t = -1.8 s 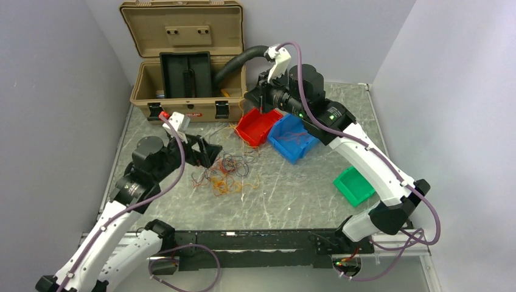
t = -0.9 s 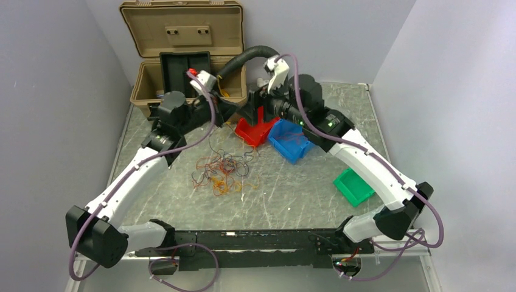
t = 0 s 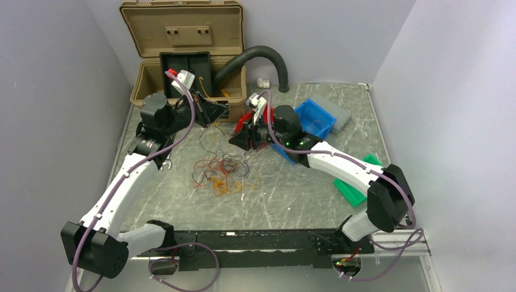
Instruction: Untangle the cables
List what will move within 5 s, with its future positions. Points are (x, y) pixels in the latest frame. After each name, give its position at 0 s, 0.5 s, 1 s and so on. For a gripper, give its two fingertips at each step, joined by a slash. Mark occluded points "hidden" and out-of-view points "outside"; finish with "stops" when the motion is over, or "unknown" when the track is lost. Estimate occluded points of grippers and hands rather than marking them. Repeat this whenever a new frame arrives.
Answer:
tangled cable bundle: (223, 172) (225, 171) (240, 166) (243, 165) (229, 167) (233, 169) (241, 171) (250, 173) (258, 174) (259, 178) (260, 179)
yellow cable: (218, 123) (225, 125) (205, 138) (193, 139) (174, 133) (171, 130) (171, 129) (175, 132) (201, 158) (206, 163) (208, 165)
dark purple cable: (227, 160) (233, 163) (248, 160) (251, 159) (236, 161) (239, 163) (247, 165) (254, 166) (255, 162) (257, 168) (257, 170)
robot's left gripper: (228, 107)/(228, 107) (178, 110)/(178, 110) (133, 127)/(133, 127) (81, 122)/(81, 122) (123, 96)/(123, 96) (129, 86)/(129, 86) (121, 68)/(121, 68) (98, 74)/(98, 74) (159, 98)/(159, 98) (187, 134)/(206, 135) (219, 140)/(232, 151)
robot's right gripper: (229, 140)/(233, 136) (264, 126)/(264, 126) (304, 132)/(304, 132) (303, 129)/(303, 129) (250, 163)/(266, 153) (198, 157)/(208, 141) (203, 163)/(204, 162) (251, 172)/(252, 172) (255, 162)/(255, 161) (255, 153)/(255, 153) (255, 155)/(255, 155)

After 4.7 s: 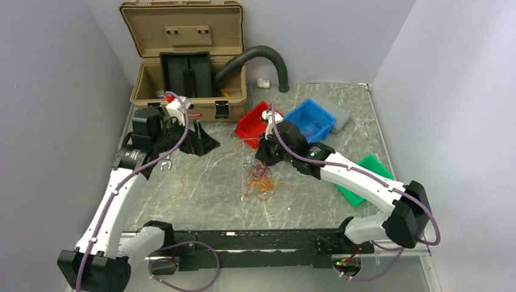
yellow cable: (206, 164) (208, 165) (210, 166) (219, 171) stops
dark purple cable: (257, 170) (257, 169) (256, 168) (249, 164) (248, 164) (248, 163) (249, 163) (252, 164) (258, 162) (261, 164) (264, 166)
robot's left gripper: (203, 137)/(219, 143) (224, 142)/(236, 153) (234, 148)/(234, 148) (230, 149)/(230, 149) (230, 151)/(230, 151) (230, 149)/(230, 149) (230, 149)/(230, 149) (228, 149)/(228, 149) (206, 138)/(206, 138) (168, 121)/(168, 121) (173, 113)/(173, 113)
robot's right gripper: (256, 155)/(257, 155) (254, 157)/(254, 156) (252, 157)/(254, 156) (252, 164)/(263, 158) (247, 164)/(258, 156) (239, 160)/(245, 155) (232, 155)/(237, 151) (235, 147)/(235, 147) (288, 139)/(288, 139) (305, 149)/(306, 150) (277, 156)/(295, 155)

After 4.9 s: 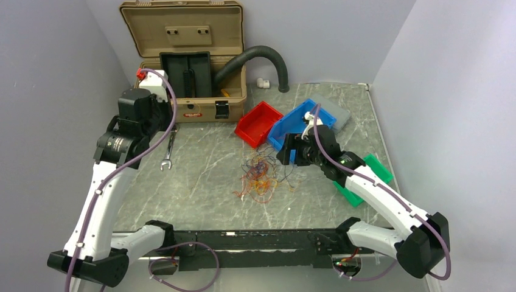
robot's left gripper: (173, 113)/(173, 113) (176, 150)/(176, 150) (181, 174)/(181, 174) (187, 180)/(187, 180) (192, 180)/(202, 175) (195, 181)/(214, 177) (201, 177)/(207, 176) (207, 175)/(207, 175) (202, 156)/(202, 156) (199, 161)/(199, 161) (199, 168)/(199, 168)
robot's right gripper: (277, 156)/(296, 155) (249, 165)/(268, 157) (243, 163)/(261, 155) (220, 171)/(239, 163) (226, 171)/(245, 167) (230, 167)/(249, 165) (237, 155)/(256, 154) (249, 147)/(267, 147) (253, 144)/(271, 144) (236, 159)/(254, 156) (216, 160)/(233, 157)

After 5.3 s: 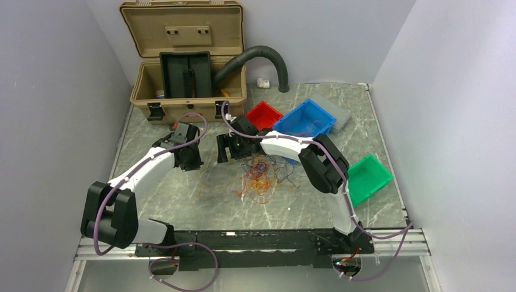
yellow cable: (214, 173) (214, 173) (224, 160) (236, 144) (254, 135) (279, 134) (261, 120) (258, 112) (261, 121) (258, 124) (257, 128)
robot's left gripper: (198, 168)/(198, 168) (198, 170)/(198, 170) (198, 168)/(199, 168) (184, 157)/(203, 152) (216, 147)/(235, 147) (235, 140)/(251, 144) (231, 120)/(249, 119) (220, 123)/(239, 120) (219, 123)/(238, 121) (213, 131)/(233, 129) (212, 134)/(231, 132)
robot's right gripper: (219, 162)/(234, 158) (222, 162)/(230, 159) (226, 161)/(226, 161) (233, 126)/(233, 126) (297, 129)/(297, 129) (316, 129)/(316, 129) (277, 105)/(277, 106) (281, 98)/(281, 98) (288, 99)/(288, 99) (274, 110)/(274, 110) (266, 118)/(266, 118)

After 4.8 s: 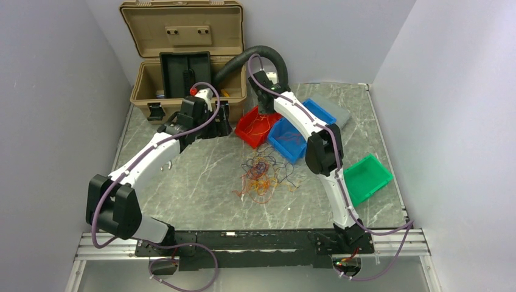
tangled cable bundle: (262, 177) (262, 177) (262, 177) (262, 177) (262, 177) (258, 178) (251, 178) (244, 178) (235, 176) stops
dark purple cable: (265, 169) (265, 169) (265, 169) (265, 169) (265, 169) (263, 168) (260, 167) (257, 166) (256, 151) (273, 109) (279, 99)
robot's left gripper: (212, 132)/(231, 130) (211, 138)/(230, 136) (211, 139)/(231, 137) (226, 150)/(244, 151) (244, 169)/(257, 172) (236, 171)/(236, 171) (215, 178)/(215, 178) (215, 178)/(215, 178) (194, 172)/(194, 172) (190, 172)/(190, 172) (200, 158)/(220, 158)
robot's right gripper: (268, 114)/(268, 114) (266, 123)/(266, 123) (265, 112)/(274, 112) (267, 120)/(280, 119) (273, 155)/(284, 153) (273, 160)/(285, 158) (256, 159)/(273, 159) (256, 155)/(257, 155) (272, 121)/(272, 121) (289, 79)/(289, 79) (291, 78)/(291, 78)

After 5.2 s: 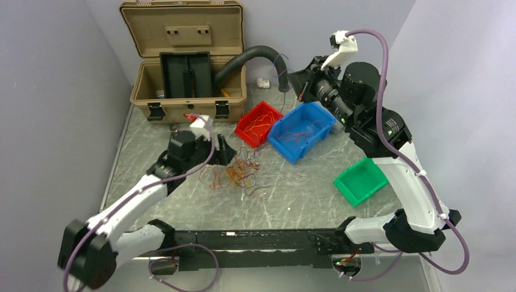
dark purple cable: (281, 95) (314, 85) (374, 87) (355, 119) (353, 144) (359, 157) (361, 174) (361, 178) (360, 183) stops
robot's left gripper: (217, 148)/(236, 152) (245, 157)/(245, 157) (194, 159)/(194, 159) (196, 157)/(196, 157) (203, 161)/(203, 161) stops
robot's right gripper: (290, 74)/(290, 74) (302, 61)/(302, 61) (410, 86)/(410, 86) (357, 102)/(357, 102) (375, 97)/(375, 97) (396, 102)/(396, 102) (408, 107)/(408, 107) (389, 137)/(389, 137) (383, 160)/(383, 160) (365, 172)/(365, 172) (340, 169)/(340, 169)

